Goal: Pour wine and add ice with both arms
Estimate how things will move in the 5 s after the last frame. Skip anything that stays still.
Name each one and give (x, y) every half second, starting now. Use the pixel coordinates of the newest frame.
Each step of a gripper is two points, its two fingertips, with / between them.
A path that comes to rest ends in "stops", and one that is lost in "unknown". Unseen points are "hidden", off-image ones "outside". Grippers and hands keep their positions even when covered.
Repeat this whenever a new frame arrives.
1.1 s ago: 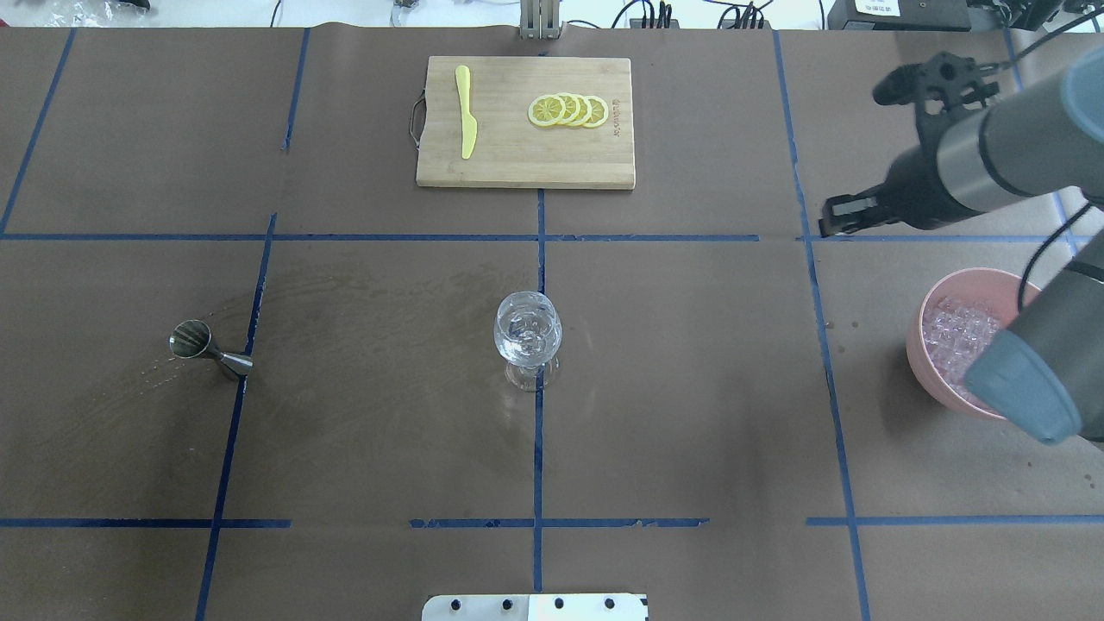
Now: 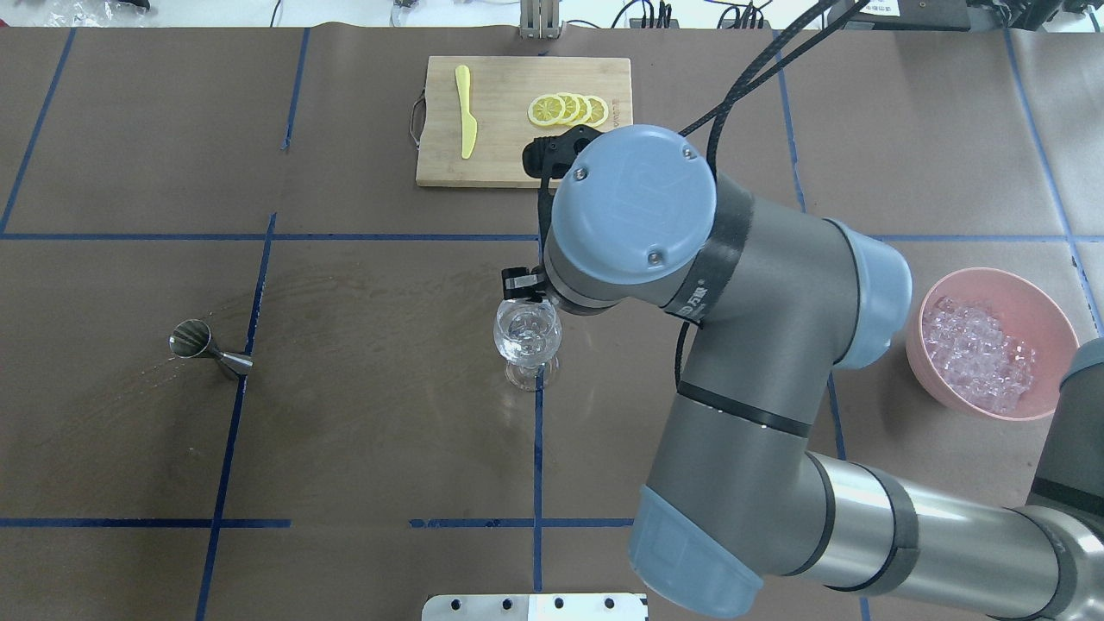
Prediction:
robot's right gripper: (557, 295)/(580, 292) (531, 312)/(555, 309) (513, 311)/(536, 308) (511, 313)/(537, 309) (486, 317)/(561, 306) (565, 258)/(646, 243) (768, 183)/(841, 154) (990, 147)/(1053, 117) outside outside outside

